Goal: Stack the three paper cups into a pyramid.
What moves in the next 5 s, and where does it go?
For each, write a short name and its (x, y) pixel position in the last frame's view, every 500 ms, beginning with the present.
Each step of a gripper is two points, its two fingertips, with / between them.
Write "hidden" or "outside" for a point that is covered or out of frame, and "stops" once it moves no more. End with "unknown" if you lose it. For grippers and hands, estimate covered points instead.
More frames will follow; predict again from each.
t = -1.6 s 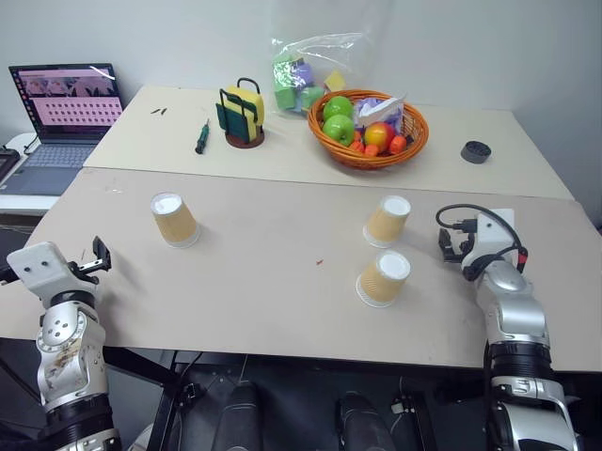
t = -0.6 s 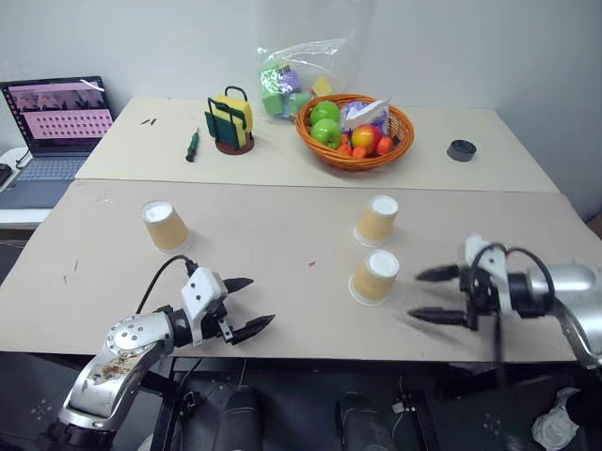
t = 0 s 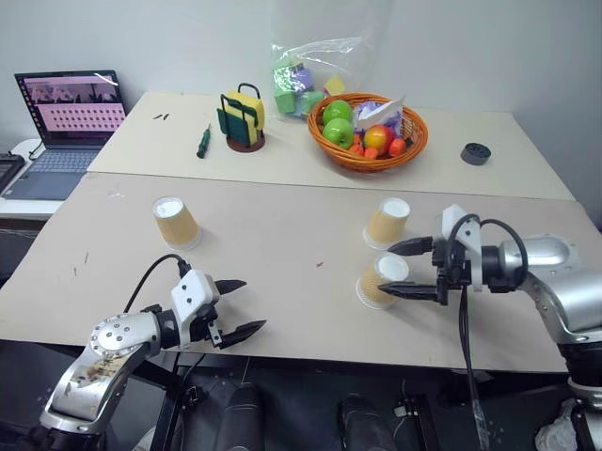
brown paper cup: (382, 281) (321, 255) (271, 236) stops
brown paper cup: (387, 224) (384, 223) (381, 222) (383, 222) (381, 222) (378, 221) (380, 220) (375, 219) (348, 212) (319, 232) (314, 238)
left gripper: (246, 283)/(267, 320) (249, 276)/(269, 314) (252, 269)/(272, 309) (254, 268)/(274, 308) (253, 268)/(273, 308) (252, 267)/(272, 307) stops
right gripper: (377, 288)/(387, 249) (315, 256)/(321, 223) (262, 232)/(267, 205) (306, 220)/(313, 186) (373, 234)/(396, 207) (389, 240)/(419, 221) (375, 225)/(405, 205) (359, 212)/(388, 191) (334, 211)/(361, 187) (306, 234)/(331, 207) (300, 245)/(325, 212)

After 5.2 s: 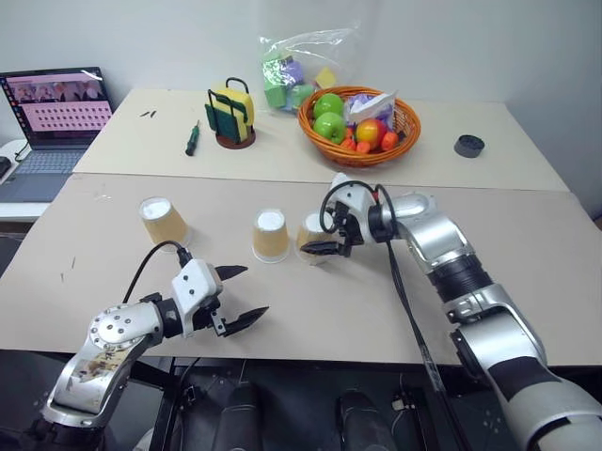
brown paper cup: (271, 237) (274, 237) (277, 236) (278, 236) (278, 236) (278, 236) (285, 235) (280, 236) stops
brown paper cup: (314, 238) (317, 238) (321, 238) (323, 239) (323, 239) (323, 239) (328, 239) (324, 239) stops
brown paper cup: (166, 225) (170, 224) (176, 220) (178, 219) (179, 219) (184, 219) (221, 163) (279, 174) (309, 188) (311, 196) (309, 200)
left gripper: (248, 269)/(269, 306) (184, 268)/(227, 282) (144, 242)/(190, 245) (142, 202)/(187, 209) (155, 191)/(200, 202) (163, 194)/(203, 202) (202, 134)/(237, 147) (272, 139)/(297, 163) (310, 151)/(329, 180) (315, 160)/(332, 190) (317, 163)/(330, 198)
right gripper: (299, 248)/(325, 212) (371, 187)/(389, 154) (352, 249)/(367, 211) (346, 275)/(360, 236) (349, 276)/(363, 238) (351, 275)/(367, 237) (354, 268)/(371, 231) (360, 264)/(381, 231) (365, 262)/(389, 231) (368, 260)/(393, 229) (368, 256)/(393, 225)

